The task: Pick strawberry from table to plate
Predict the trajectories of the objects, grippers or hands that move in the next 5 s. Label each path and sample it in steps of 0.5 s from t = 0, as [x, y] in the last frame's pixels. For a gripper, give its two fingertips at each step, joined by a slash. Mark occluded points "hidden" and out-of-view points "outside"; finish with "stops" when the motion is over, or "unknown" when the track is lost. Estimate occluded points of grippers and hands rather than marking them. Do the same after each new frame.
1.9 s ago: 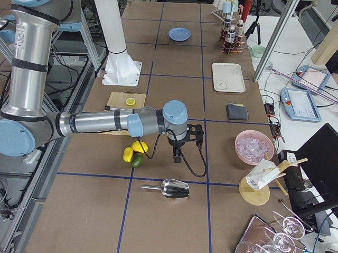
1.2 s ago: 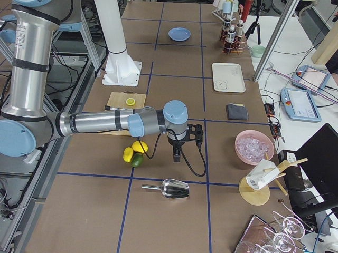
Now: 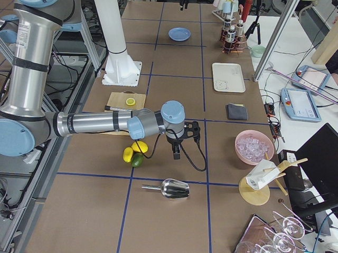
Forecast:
blue plate: [180, 34] [180, 34] [180, 34] [180, 34] [180, 34] [181, 43] [182, 53] [181, 61] [178, 69] [176, 74] [176, 74]
robot's left gripper: [185, 9]/[182, 10] [185, 20]/[182, 22] [183, 26]/[180, 28] [183, 29]/[180, 31] [183, 30]/[181, 32] [184, 32]/[184, 32] [184, 45]/[184, 45] [177, 62]/[177, 62] [176, 67]/[176, 67] [176, 66]/[175, 67] [176, 62]/[176, 65]
robot's right gripper: [176, 139]/[177, 156] [175, 139]/[176, 155] [174, 138]/[176, 154] [174, 138]/[176, 154] [174, 136]/[177, 152] [174, 136]/[177, 152] [174, 135]/[177, 151] [174, 136]/[178, 152] [174, 136]/[177, 152] [174, 134]/[176, 150] [173, 132]/[175, 147]

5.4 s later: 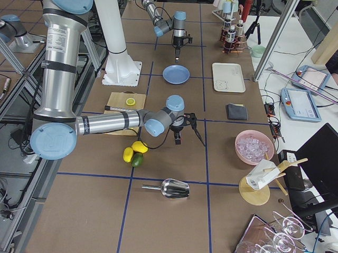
robot's left gripper: [177, 61]/[177, 63] [177, 61]/[177, 63] [177, 61]/[177, 63] [177, 61]/[177, 63] [177, 61]/[177, 63] [177, 59]/[177, 61] [180, 50]/[180, 51] [183, 40]/[181, 42] [185, 32]/[183, 34] stops
robot's right gripper: [177, 130]/[178, 143] [178, 132]/[179, 144] [178, 132]/[178, 144] [178, 133]/[179, 144] [178, 135]/[178, 140] [179, 121]/[179, 125] [177, 91]/[176, 95] [174, 72]/[172, 76] [176, 72]/[174, 75] stops

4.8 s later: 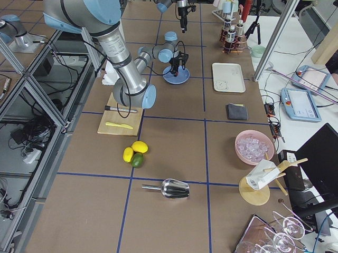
robot's left gripper: [186, 31]/[184, 33] [186, 31]/[184, 33] [186, 31]/[184, 33] [185, 31]/[184, 33] [187, 27]/[184, 29] [195, 9]/[191, 13] outside outside outside outside outside
robot's right gripper: [177, 74]/[175, 76] [176, 74]/[175, 77] [176, 74]/[175, 77] [178, 71]/[174, 78] [181, 70]/[177, 79] [184, 89]/[182, 100] [183, 116]/[185, 131] [176, 138]/[178, 155] [172, 141]/[173, 159] stops

